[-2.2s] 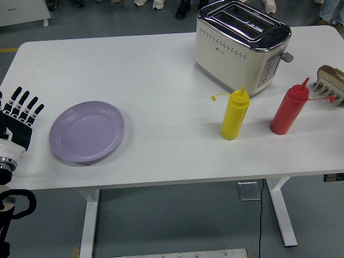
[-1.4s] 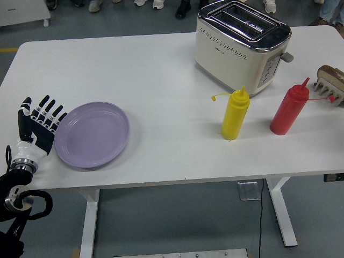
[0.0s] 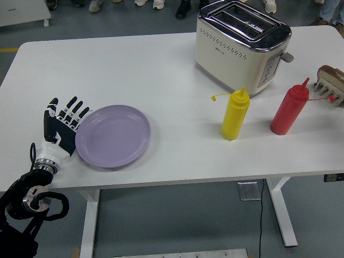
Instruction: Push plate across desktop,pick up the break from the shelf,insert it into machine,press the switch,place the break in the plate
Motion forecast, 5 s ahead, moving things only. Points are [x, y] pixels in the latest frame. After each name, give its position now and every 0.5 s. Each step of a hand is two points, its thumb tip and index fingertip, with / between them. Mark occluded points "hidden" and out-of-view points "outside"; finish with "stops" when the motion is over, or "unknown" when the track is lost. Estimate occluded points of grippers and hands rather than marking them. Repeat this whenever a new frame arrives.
purple plate: [113, 137] [127, 136] [145, 137] [159, 139] [166, 141] stops
slice of bread: [333, 81] [333, 81] [333, 81] [333, 80] [333, 77] [333, 65] hidden hidden hidden [266, 2] [254, 4]
left robot hand: [56, 99]/[75, 98] [72, 96]/[91, 95] [92, 93]/[111, 94] [107, 93]/[125, 93] [113, 91]/[132, 92] [93, 85]/[113, 84] [49, 88]/[69, 84] [0, 97]/[19, 89] [0, 99]/[11, 92] stops

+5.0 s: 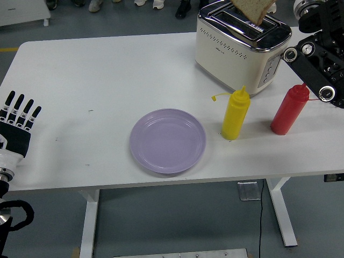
slice of bread: [254, 4] [250, 11] [248, 15] [242, 20] [234, 23] [233, 23] [233, 23] [233, 23] [233, 24] [232, 26] [230, 31]
grey toaster lever: [287, 58] [287, 58] [287, 58] [287, 58] [286, 59] [286, 59] [286, 59] [286, 59] [285, 60] [284, 63] [280, 70]
right robot hand: outside [260, 0]/[263, 0] [256, 2]/[261, 0] [247, 4]/[255, 0] [260, 3]/[268, 0] [300, 2]/[304, 0] [307, 24]/[304, 21] [299, 44]/[293, 42] [294, 54]/[286, 53] [291, 61]/[281, 62] [287, 74]/[277, 69]

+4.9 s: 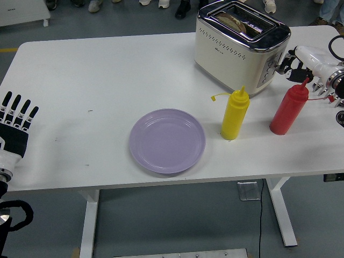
grey toaster lever: [280, 69] [278, 73] [285, 61] [285, 61] [285, 61] [285, 61] [285, 61] hidden hidden hidden hidden
right robot hand: [288, 73]/[277, 68] [285, 76]/[276, 71] [304, 56]/[299, 52] [308, 21]/[320, 3] [281, 2]/[296, 0] [243, 11]/[253, 0] [226, 17]/[242, 0] [222, 20]/[236, 2] [218, 22]/[230, 2] [220, 22]/[229, 3] [226, 20]/[231, 5]

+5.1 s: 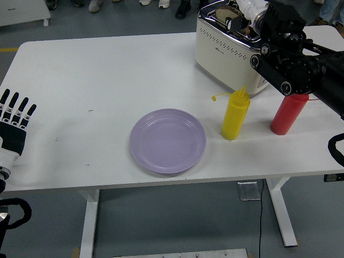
slice of bread: [232, 24] [240, 13] hidden [202, 16] [180, 65] [163, 113] [164, 124] [166, 125] [167, 124] [167, 125] [168, 129]
right robot hand: [227, 19]/[231, 5] [239, 4]/[246, 1] outside [209, 0]/[204, 0] [177, 49]/[173, 39] [155, 97]/[151, 82] [156, 108]/[153, 95] [160, 109]/[157, 96] [161, 109]/[156, 93] [156, 102]/[149, 80] [155, 68]/[152, 42]

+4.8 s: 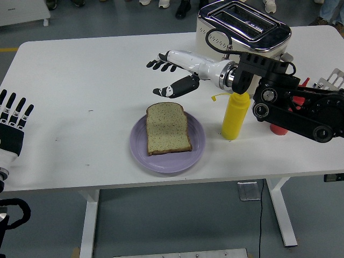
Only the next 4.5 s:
right robot hand: [154, 91]/[147, 66] [157, 32]/[160, 5] outside outside outside outside outside outside outside outside

